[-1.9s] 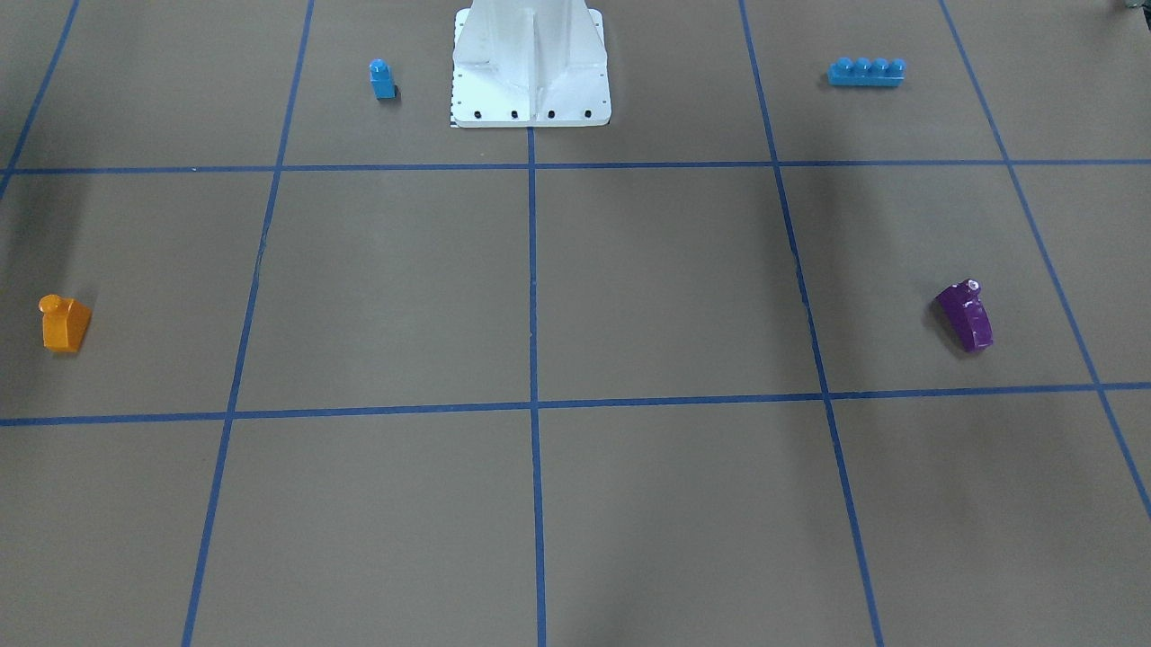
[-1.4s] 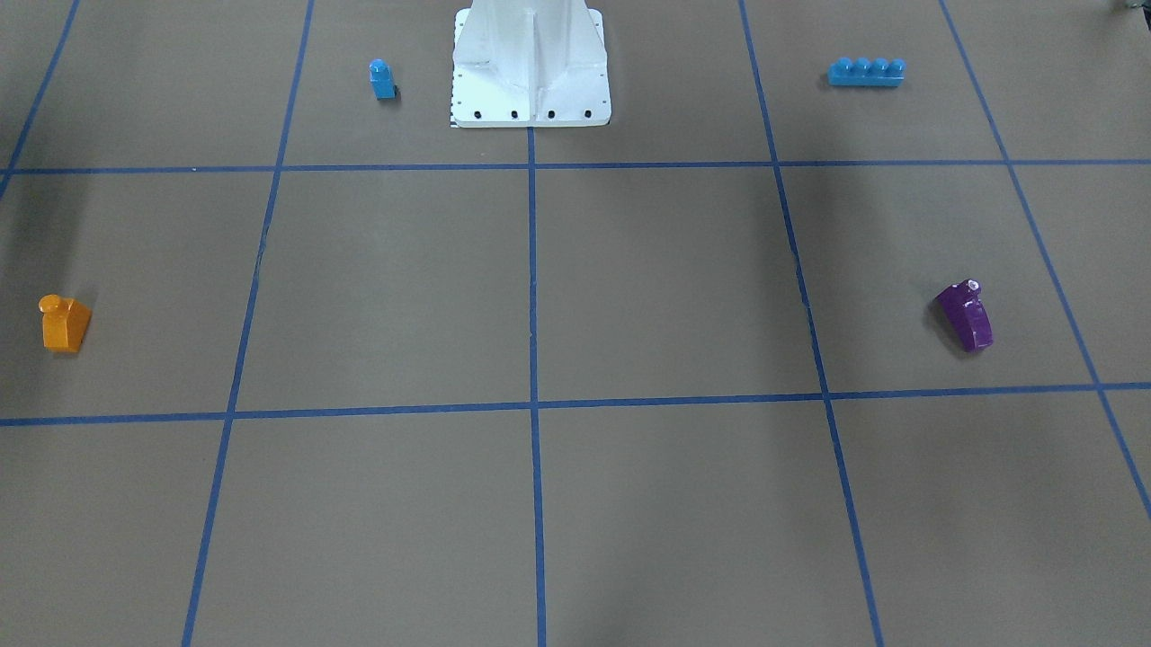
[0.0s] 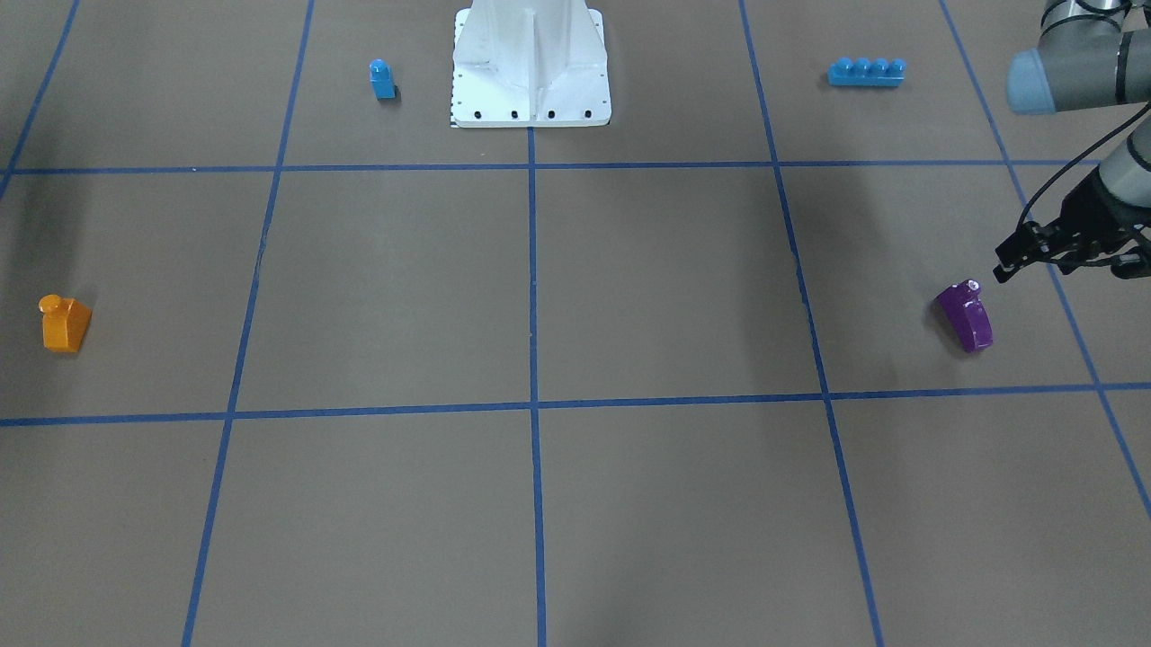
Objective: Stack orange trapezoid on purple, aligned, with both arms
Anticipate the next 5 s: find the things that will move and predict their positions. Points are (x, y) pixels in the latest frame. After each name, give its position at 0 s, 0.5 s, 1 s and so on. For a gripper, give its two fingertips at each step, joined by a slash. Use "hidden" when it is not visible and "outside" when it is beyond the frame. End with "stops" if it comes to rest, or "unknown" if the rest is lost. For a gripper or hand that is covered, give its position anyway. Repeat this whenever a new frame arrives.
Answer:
purple trapezoid block: (966, 316) (966, 316) (966, 316) (928, 317) (879, 318) (801, 317) (652, 312) (548, 316) (531, 331) stops
robot's left gripper: (1056, 274)/(997, 280) (999, 300)/(943, 308) (991, 306)/(940, 313) (962, 309)/(941, 311) (935, 306)/(913, 305) (798, 313)/(775, 306) (632, 300)/(610, 291) (557, 310)/(537, 300) (548, 327)/(529, 316) (549, 326)/(505, 302) (557, 340)/(498, 311)

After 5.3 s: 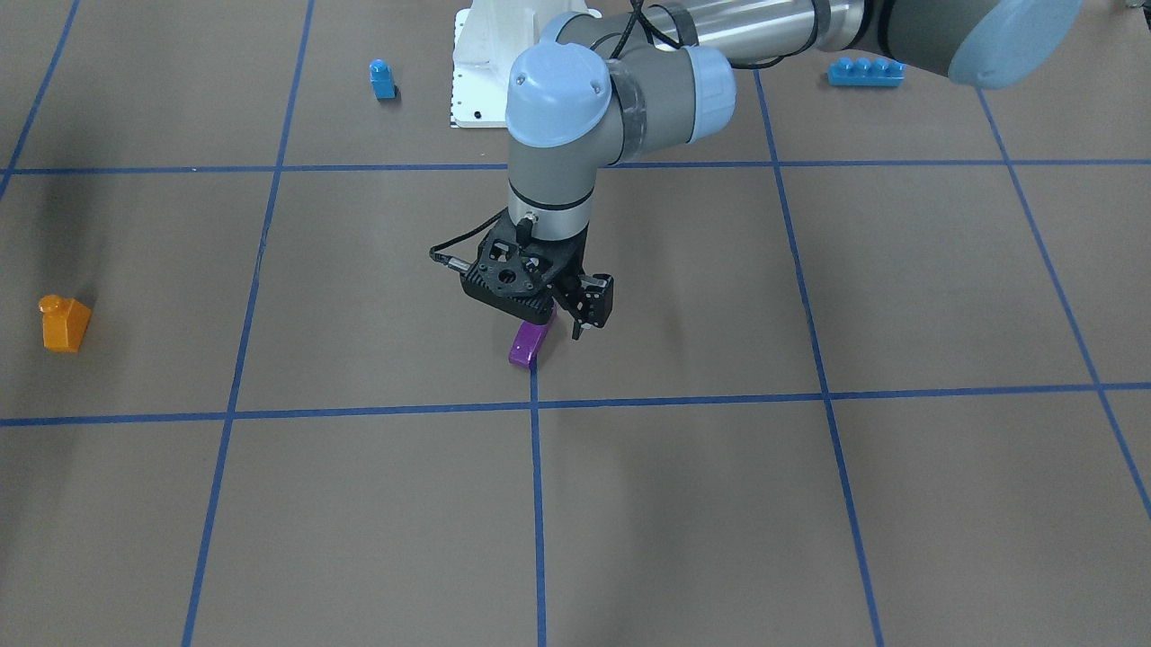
orange trapezoid block: (65, 323) (65, 323) (65, 323) (65, 323) (66, 323) (74, 318) (82, 313) (186, 305) (345, 296) (484, 288) (500, 290)
robot's left gripper: (573, 332)/(508, 304) (586, 318)/(517, 289) (587, 317)/(518, 288) (594, 319)/(525, 290) (599, 319)/(530, 291) (601, 319)/(533, 291) (614, 314)/(546, 287) (702, 328)/(632, 298) (907, 341)/(831, 313) (1092, 324)/(1010, 296) (1121, 317)/(1039, 288)
robot's right gripper: outside (53, 307)/outside (78, 321)/(13, 323) (90, 322)/(27, 325) (91, 320)/(29, 323) (85, 321)/(46, 323) (89, 309)/(64, 308) (166, 321)/(139, 318) (377, 334)/(353, 325) (510, 283)/(489, 271) (544, 281)/(524, 269)

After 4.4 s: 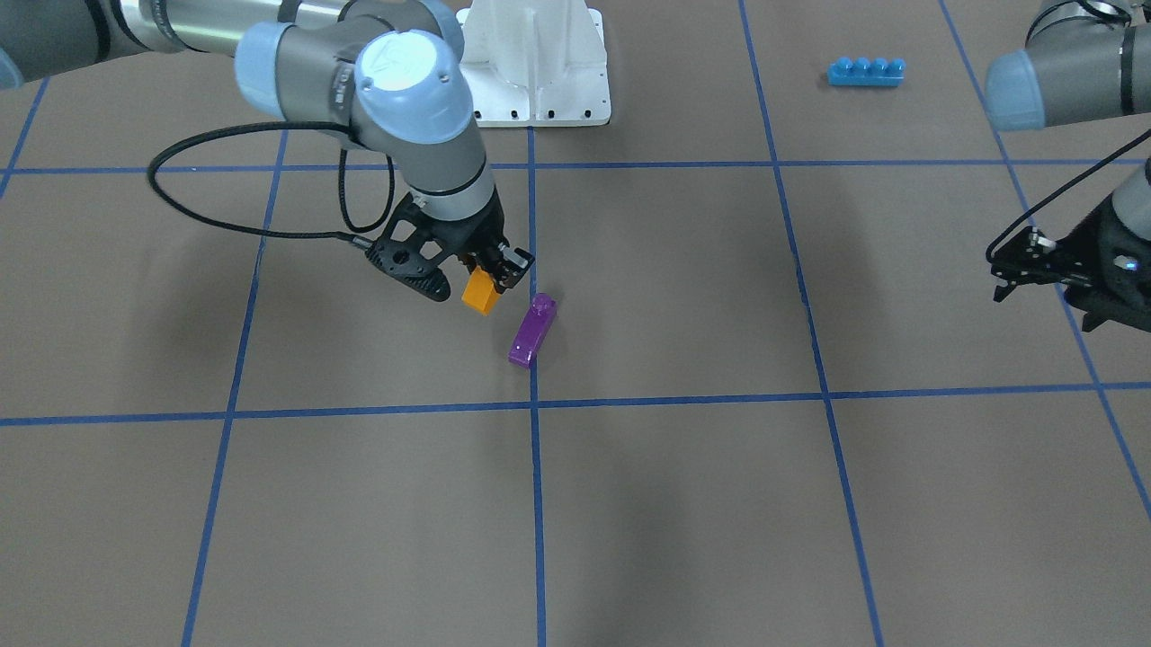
orange trapezoid block: (482, 288) (497, 289) (513, 291) (528, 293) (529, 295) stops
robot's left gripper: (1076, 327)/(995, 299) (1120, 317)/(1039, 288) stops
robot's right gripper: (500, 289)/(479, 277) (543, 280)/(523, 268) (546, 290)/(526, 278) (546, 295)/(526, 283) stops

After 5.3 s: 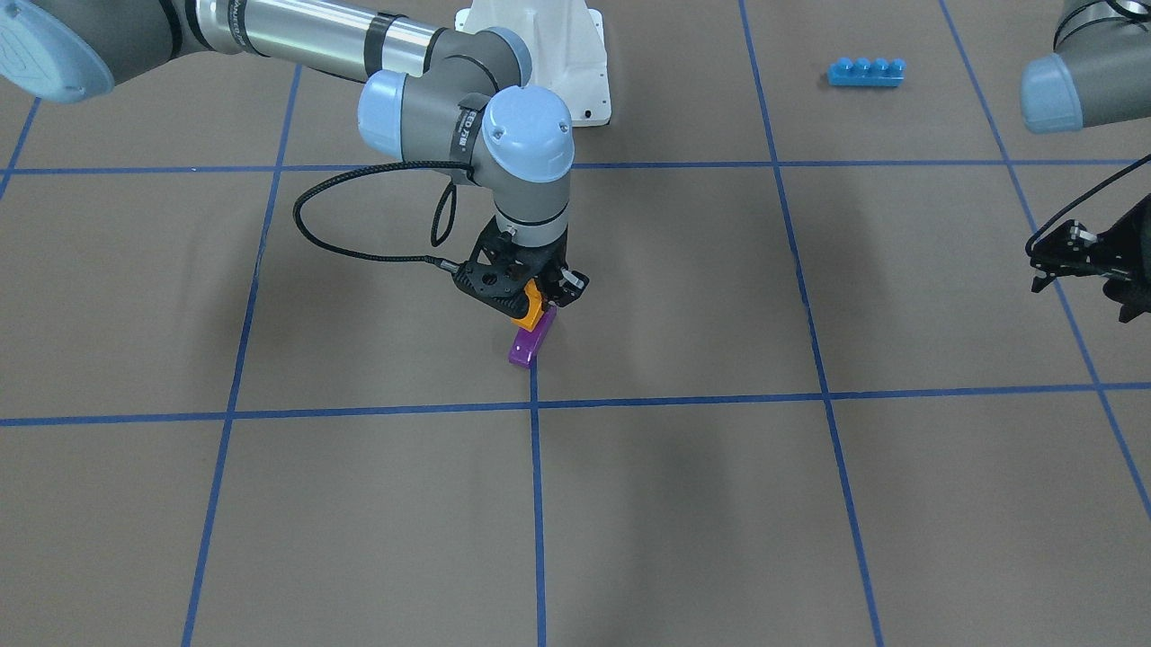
robot's left gripper: (1118, 317)/(1038, 289) (1120, 317)/(1039, 289) (1119, 316)/(1039, 288) (1119, 316)/(1039, 288) (1119, 315)/(1039, 287) (1118, 314)/(1038, 287) (1118, 315)/(1038, 287) outside/(1090, 275) outside outside outside
robot's right gripper: (546, 305)/(526, 294) (547, 305)/(527, 294) (546, 305)/(526, 294) (544, 307)/(523, 296) (544, 309)/(523, 299) (558, 313)/(526, 299) (568, 318)/(508, 292) (419, 310)/(342, 291) (48, 334)/outside outside outside

